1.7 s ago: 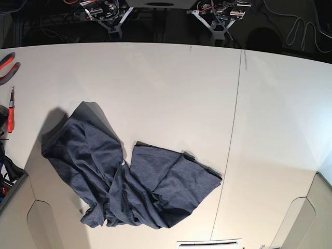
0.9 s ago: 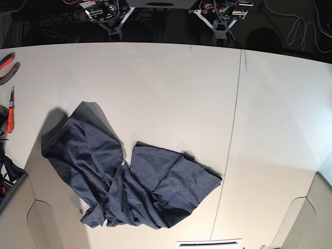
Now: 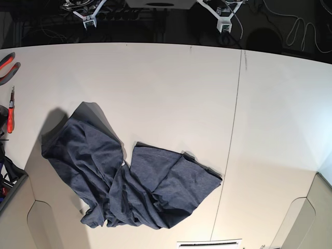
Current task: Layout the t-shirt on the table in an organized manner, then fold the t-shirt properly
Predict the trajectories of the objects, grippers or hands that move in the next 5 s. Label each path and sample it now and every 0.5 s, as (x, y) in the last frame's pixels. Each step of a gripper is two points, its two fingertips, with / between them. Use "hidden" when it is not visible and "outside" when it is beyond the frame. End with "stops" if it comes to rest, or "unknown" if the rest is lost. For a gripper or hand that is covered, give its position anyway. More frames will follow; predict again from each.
robot's left gripper: (206, 11)/(206, 11) (245, 8)/(244, 8) (266, 24)/(265, 23) (262, 50)/(261, 50) (262, 64)/(261, 64) (261, 76)/(261, 76) (244, 90)/(234, 86) (240, 94)/(229, 90) (240, 97)/(229, 93) stops
robot's right gripper: (94, 9)/(93, 9) (68, 16)/(67, 16) (55, 42)/(55, 42) (54, 64)/(54, 64) (52, 79)/(52, 79) (45, 106)/(45, 106) (73, 116)/(58, 122) (101, 169)/(86, 172) (120, 197)/(105, 197) (118, 191)/(105, 185) (120, 190)/(111, 187)

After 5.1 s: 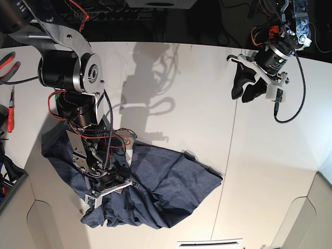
dark blue t-shirt: (128, 178) (128, 178) (126, 174) (125, 171) (123, 168) (117, 149) (115, 142) (115, 142) (119, 145) (137, 150) (138, 138)
robot's left gripper: (240, 98)/(229, 94) (240, 98)/(229, 94) (241, 99)/(229, 95) (254, 110)/(243, 107) (255, 112)/(243, 109) (252, 122)/(241, 119) (229, 139)/(217, 138) (212, 132)/(208, 132) (250, 184)/(249, 184) (271, 224)/(271, 224) (285, 193)/(274, 190)
robot's right gripper: (120, 190)/(111, 186) (131, 181)/(117, 176) (123, 185)/(123, 185) (137, 171)/(137, 171) (110, 130)/(110, 130) (89, 86)/(89, 86) (87, 85)/(87, 85) (90, 85)/(90, 85) (90, 85)/(90, 85) (96, 80)/(96, 80) (95, 69)/(95, 69)

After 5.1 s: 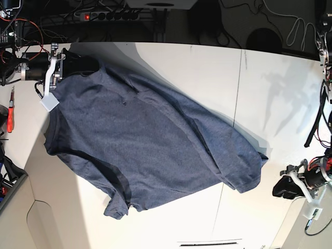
dark blue t-shirt: (137, 135) (138, 134) (140, 133) (143, 133) (145, 133) (147, 134) (147, 139) (143, 135) (151, 133) (148, 127) (147, 125)
robot's left gripper: (283, 192)/(272, 188) (235, 194)/(223, 187) (242, 181)/(230, 175) (248, 171)/(237, 165) (243, 173)/(232, 168) (243, 179)/(242, 179) (249, 201)/(248, 200) (265, 176)/(265, 176) (288, 129)/(287, 129) (290, 110)/(283, 109) (294, 136)/(287, 136)
robot's right gripper: (95, 69)/(95, 69) (95, 68)/(95, 69) (95, 68)/(95, 68) (95, 67)/(95, 67) (94, 66)/(94, 66) (94, 66)/(94, 66) (93, 65)/(93, 66) (91, 67)/(91, 67) (73, 79)/(73, 79) (68, 70)/(65, 71) (64, 108)/(58, 110)

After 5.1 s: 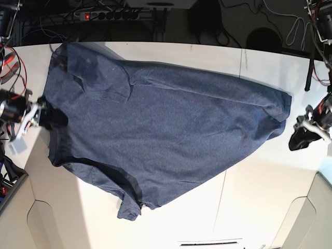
dark blue t-shirt: (147, 125) (147, 125) (147, 125) (145, 125) (137, 126) (130, 123) (128, 121) (128, 121) (128, 121) (132, 123) (143, 131)
robot's left gripper: (296, 145)/(288, 145) (277, 146)/(270, 149) (277, 145)/(270, 148) (252, 142)/(242, 143) (221, 161)/(220, 161) (191, 112)/(190, 111) (194, 142)/(186, 138) (193, 157)/(183, 155) (200, 159)/(190, 156) (183, 152)/(182, 152) (200, 201)/(199, 201)
robot's right gripper: (65, 124)/(59, 126) (155, 107)/(147, 112) (139, 85)/(139, 85) (140, 82)/(140, 82) stops

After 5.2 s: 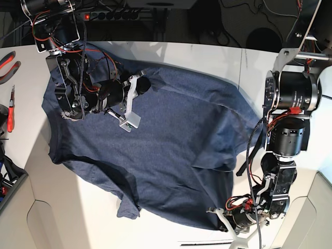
dark blue t-shirt: (147, 134) (150, 134) (151, 133) (151, 136) (152, 142) (152, 142) (153, 141) (155, 140) (157, 139) (160, 139) (162, 141)
robot's left gripper: (219, 222)/(218, 222) (253, 215)/(249, 215) (250, 172)/(249, 172) (255, 157)/(255, 157) (252, 144)/(252, 144) (251, 137)/(251, 137) (249, 129)/(248, 129) (255, 119)/(254, 119) (269, 111)/(269, 111) (290, 113)/(290, 113) (304, 145)/(304, 145)
robot's right gripper: (141, 82)/(141, 82) (141, 82)/(141, 82) (141, 82)/(141, 82) (141, 121)/(141, 122) (145, 145)/(145, 145) (155, 146)/(145, 150) (137, 178)/(137, 178) (112, 168)/(112, 168) (84, 161)/(84, 161) (78, 160)/(78, 160) (76, 178)/(76, 178)

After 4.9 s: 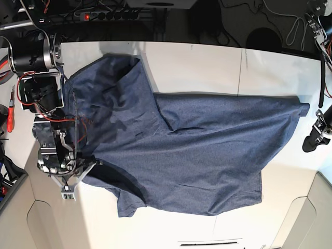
dark blue t-shirt: (162, 141) (162, 141) (162, 141) (162, 141) (162, 141) (160, 134) (158, 122) (155, 117) stops
robot's left gripper: (303, 145)/(303, 146) (288, 175)/(287, 175) (257, 189)/(257, 189) (253, 182)/(253, 182) (253, 182)/(253, 182) (253, 183)/(252, 183) (251, 177)/(251, 177) (246, 157)/(245, 157) (246, 159)/(246, 159) (239, 155)/(238, 155) (245, 152)/(244, 152)
robot's right gripper: (76, 170)/(75, 170) (148, 181)/(148, 181) (174, 92)/(174, 93) (156, 57)/(156, 57) (147, 118)/(147, 118) (128, 87)/(128, 87) (107, 63)/(107, 63) (101, 104)/(100, 104) (58, 120)/(58, 120) (61, 125)/(61, 125) (65, 124)/(65, 124)

